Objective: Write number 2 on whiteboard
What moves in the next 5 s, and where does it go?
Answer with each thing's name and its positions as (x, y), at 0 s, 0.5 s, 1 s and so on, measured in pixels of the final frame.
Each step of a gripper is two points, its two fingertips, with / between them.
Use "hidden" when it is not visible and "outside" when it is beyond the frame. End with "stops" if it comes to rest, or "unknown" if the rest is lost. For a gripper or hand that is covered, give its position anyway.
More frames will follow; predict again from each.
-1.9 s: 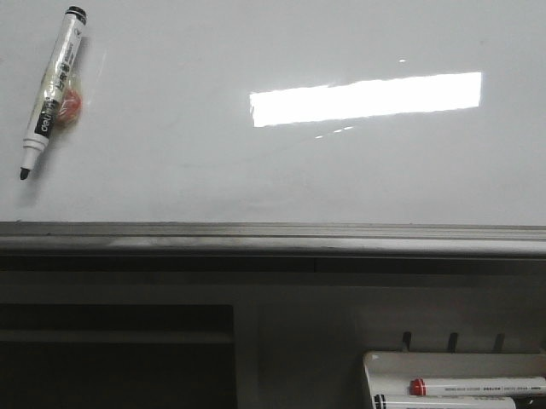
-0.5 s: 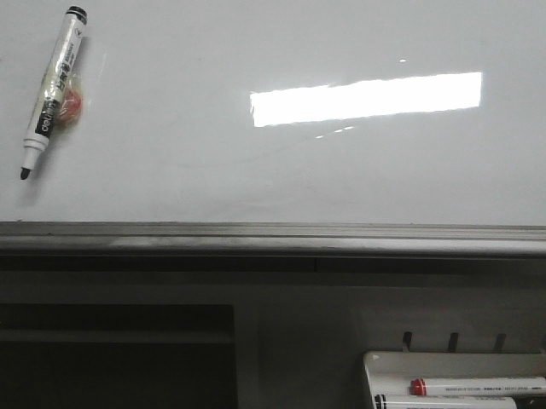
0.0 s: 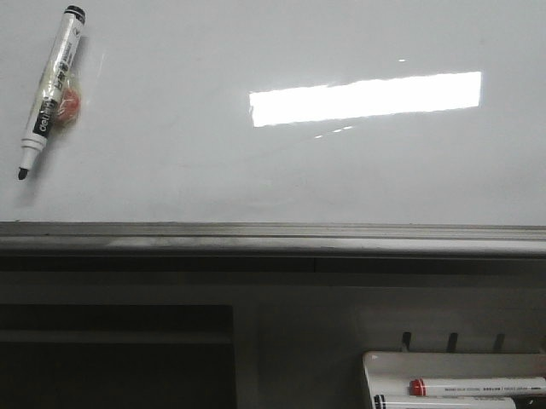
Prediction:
black whiteboard marker with taped red magnet: (54, 92) (54, 92) (54, 92) (54, 92) (54, 91) (61, 91) (92, 91) (142, 89) (162, 94) (164, 97) (159, 92)
left gripper: outside outside outside outside outside (86, 125)/(57, 97) (95, 128)/(78, 101) (127, 142)/(112, 101) (137, 154)/(125, 106) (145, 155)/(132, 104) (144, 149)/(130, 92)
right gripper: outside outside outside outside outside outside outside outside (169, 44)/(188, 41) (166, 65)/(185, 61) (164, 75)/(181, 72)

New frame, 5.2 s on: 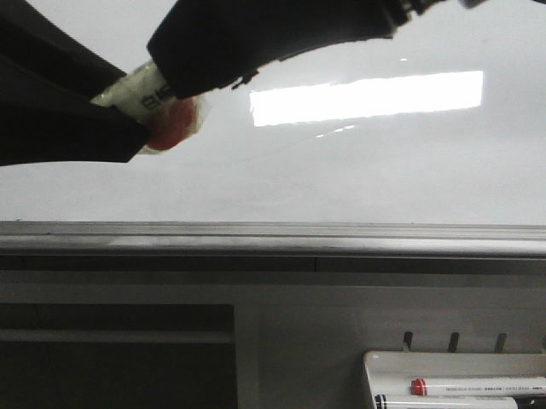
black whiteboard marker with taped red magnet: (155, 89) (174, 66) (180, 35) (214, 9) (214, 14) (205, 28) (237, 22) (241, 120) (280, 130) (291, 91) (237, 16)
left gripper: (140, 146)/(125, 87) outside outside outside outside outside outside outside outside outside (130, 84)/(106, 19)
right gripper: (163, 73)/(180, 70) (175, 57)/(190, 54) (178, 28)/(193, 26) (217, 4)/(228, 1) (218, 6)/(229, 4) (210, 19)/(221, 16) (245, 20)/(256, 19) (245, 109)/(257, 104) (288, 119)/(300, 114) (306, 76)/(319, 72) (254, 0)/(269, 0)

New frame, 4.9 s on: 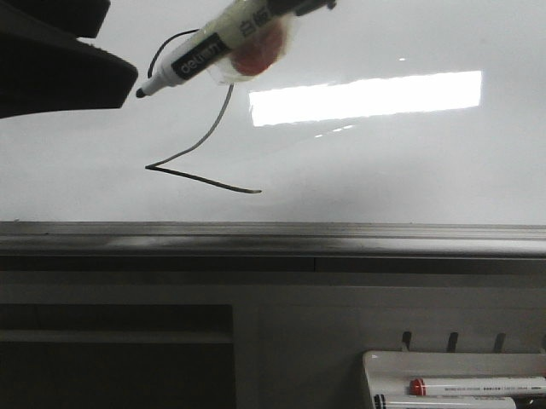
black whiteboard marker with taped red magnet: (252, 18) (177, 7) (168, 42) (142, 56) (103, 75) (36, 102) (46, 96) stops
left gripper: (130, 88)/(103, 20) (133, 71)/(116, 19) (126, 102)/(114, 55) (111, 115)/(96, 80) (87, 127)/(67, 96) (47, 137)/(13, 78) (54, 133)/(30, 72) (17, 129)/(35, 61) outside outside outside
right gripper: (269, 0)/(283, 0) (196, 0)/(212, 0) (177, 17)/(193, 14) outside outside outside outside outside outside outside outside

